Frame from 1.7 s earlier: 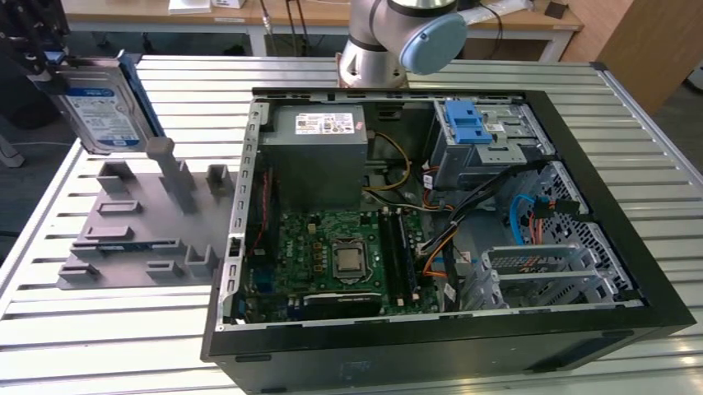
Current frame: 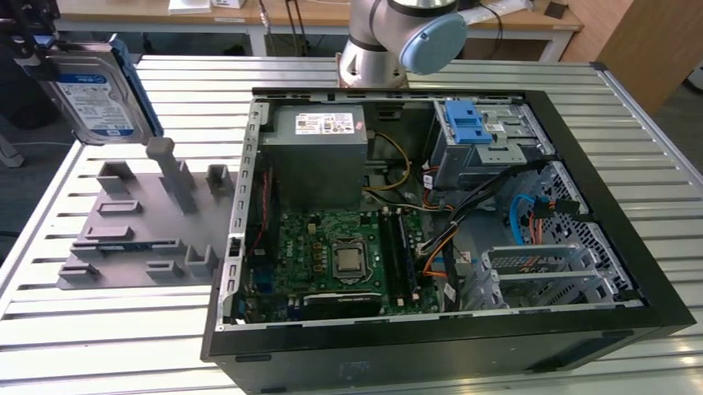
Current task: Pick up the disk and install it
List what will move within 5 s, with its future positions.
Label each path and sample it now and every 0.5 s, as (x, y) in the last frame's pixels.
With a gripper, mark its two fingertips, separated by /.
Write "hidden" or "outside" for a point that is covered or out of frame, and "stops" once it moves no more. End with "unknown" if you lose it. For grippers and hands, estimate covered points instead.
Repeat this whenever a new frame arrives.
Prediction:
hard disk in blue caddy: (98, 94) (94, 88) (90, 82) (86, 75) (83, 68) (78, 59) (73, 51) (69, 42) (64, 32) (58, 22) (53, 14)
gripper: (58, 66)/(48, 80) (55, 62)/(45, 76) (50, 55)/(40, 69) (45, 46)/(34, 60) (38, 36)/(26, 49) (31, 25)/(19, 38) (24, 14)/(11, 27) (16, 3)/(3, 16) outside outside outside

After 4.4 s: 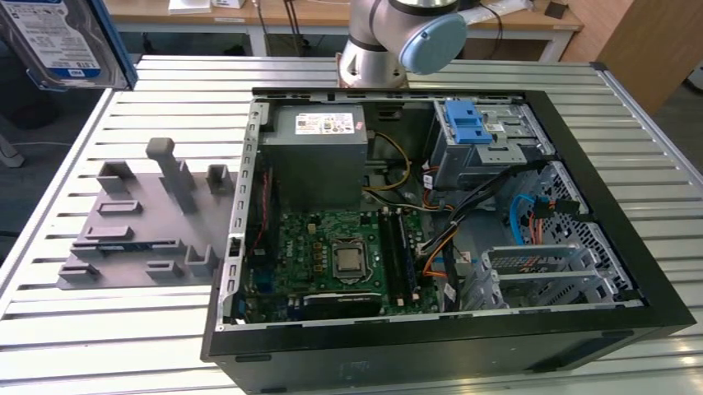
hard disk in blue caddy: (59, 24) (54, 16) (50, 9) (46, 3) (43, 5) (36, 11) (30, 6) (24, 3) (19, 1) (15, 5) (18, 8)

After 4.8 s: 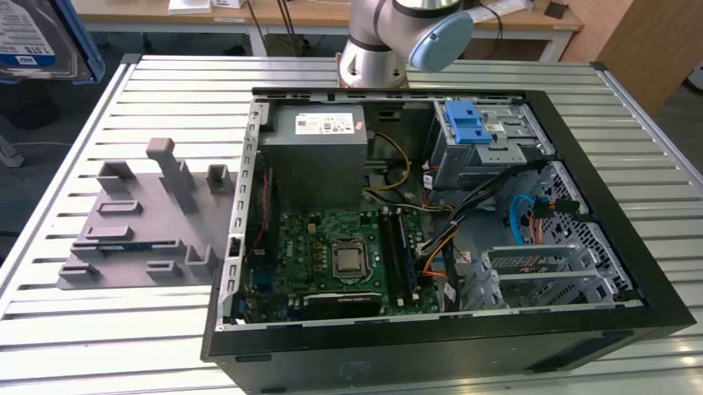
hard disk in blue caddy: (13, 7) (25, 9) (36, 12) (48, 14) (57, 17) (66, 19) (76, 23) (86, 27) (96, 30) (107, 34) (118, 37)

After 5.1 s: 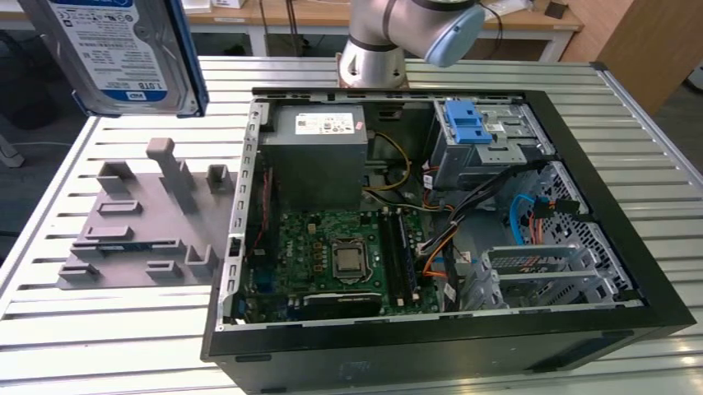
hard disk in blue caddy: (121, 37) (133, 41) (144, 44) (158, 47) (170, 50) (184, 53) (200, 56) (224, 58) (243, 60) (261, 62) (281, 63)
gripper: outside outside/(49, 0) outside/(63, 4) outside/(78, 8) outside/(94, 12) outside/(110, 16) (140, 0)/(128, 19) (166, 3)/(156, 22) (187, 5)/(179, 24) (206, 8)/(199, 27) (231, 11)/(225, 31)

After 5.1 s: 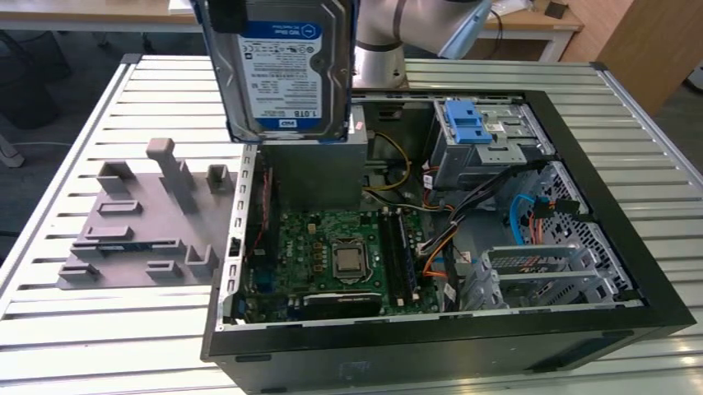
hard disk in blue caddy: (286, 64) (308, 66) (327, 66) (342, 65) (361, 65) (377, 64) (391, 64) (405, 64) (418, 65) (431, 66) (445, 67)
gripper: (236, 12)/(231, 31) (259, 16)/(255, 35) (284, 16)/(282, 35) (297, 14)/(295, 33) (316, 15)/(316, 33) (332, 14)/(333, 32) (346, 14)/(347, 32) (359, 15)/(361, 33) (370, 16)/(374, 34) (386, 17)/(390, 35) (405, 18)/(410, 36)

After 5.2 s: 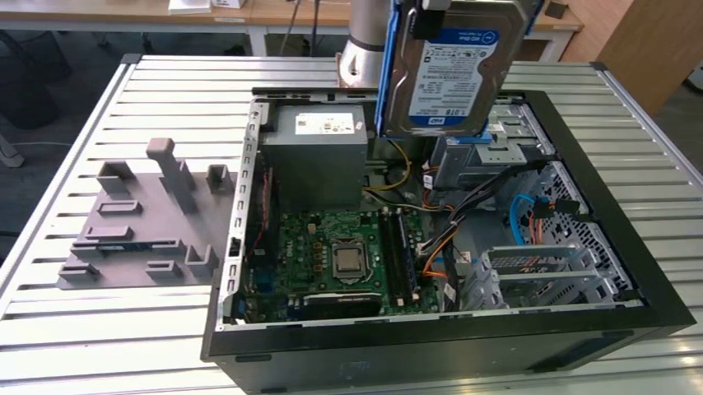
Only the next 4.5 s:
hard disk in blue caddy: (450, 67) (458, 70) (461, 80) (464, 90) (468, 100) (473, 111) (479, 121) (487, 130) (495, 139) (503, 148)
gripper: (412, 19)/(417, 36) (419, 21)/(425, 39) (422, 29)/(428, 47) (425, 40)/(432, 60) (428, 49)/(435, 70) (432, 60)/(439, 83) (435, 71)/(443, 95) (438, 79)/(447, 103) (448, 94)/(457, 120) (463, 100)/(473, 126)

